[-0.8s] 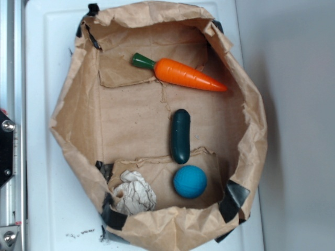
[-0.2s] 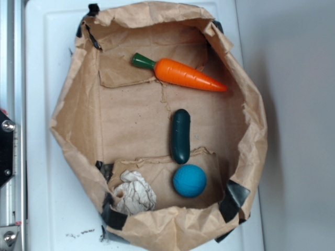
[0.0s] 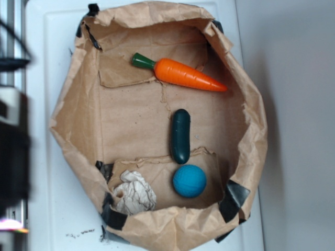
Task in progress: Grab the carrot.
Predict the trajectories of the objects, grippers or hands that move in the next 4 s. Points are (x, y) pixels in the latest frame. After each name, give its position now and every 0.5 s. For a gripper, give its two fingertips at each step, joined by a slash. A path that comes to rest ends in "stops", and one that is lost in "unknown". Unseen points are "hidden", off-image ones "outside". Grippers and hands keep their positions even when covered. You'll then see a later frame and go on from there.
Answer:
black robot gripper: outside (141, 55)/(137, 112) (142, 55)/(138, 112) (153, 59)/(149, 114) (164, 64)/(159, 115) (180, 67)/(175, 116) (194, 54)/(187, 101) (195, 50)/(187, 95) (189, 57)/(182, 96)

